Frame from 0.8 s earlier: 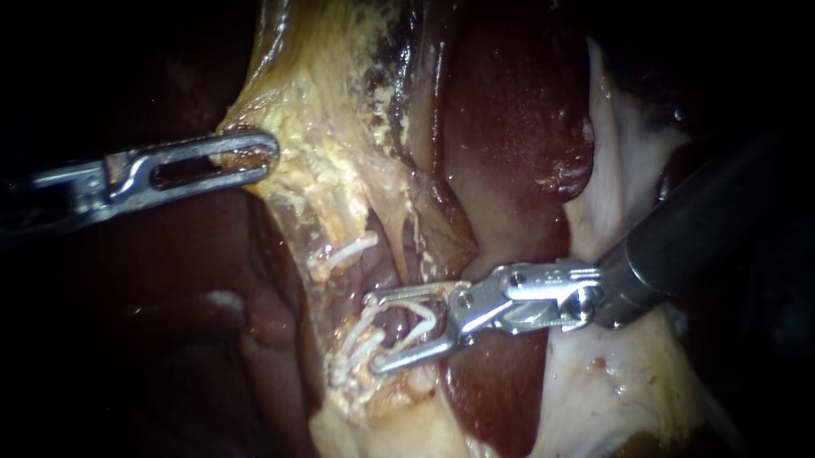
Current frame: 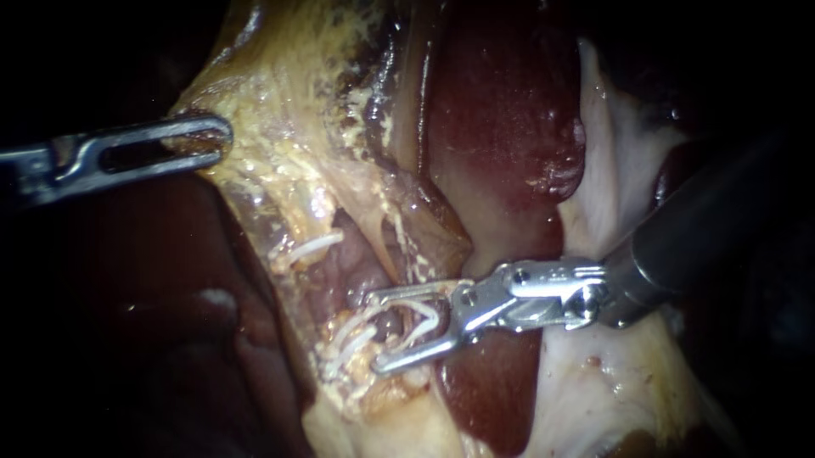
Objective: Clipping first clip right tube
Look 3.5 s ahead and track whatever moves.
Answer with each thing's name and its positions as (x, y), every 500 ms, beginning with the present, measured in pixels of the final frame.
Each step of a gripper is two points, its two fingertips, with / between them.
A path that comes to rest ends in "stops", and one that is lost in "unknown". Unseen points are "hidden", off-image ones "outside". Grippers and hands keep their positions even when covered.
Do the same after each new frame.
white surgical clip: (410, 323) (425, 310) (439, 296) (424, 311) (414, 335) (401, 352) (389, 358) (388, 355)
thin pink tissue tube: (390, 275) (383, 276) (377, 277) (376, 278) (371, 282) stops
right gripper: (368, 298)/(376, 368) (385, 284)/(390, 351) (401, 270)/(405, 335) (384, 285)/(389, 348) (372, 311)/(381, 375) (360, 333)/(369, 394) (350, 348)/(354, 392) (350, 355)/(348, 377)

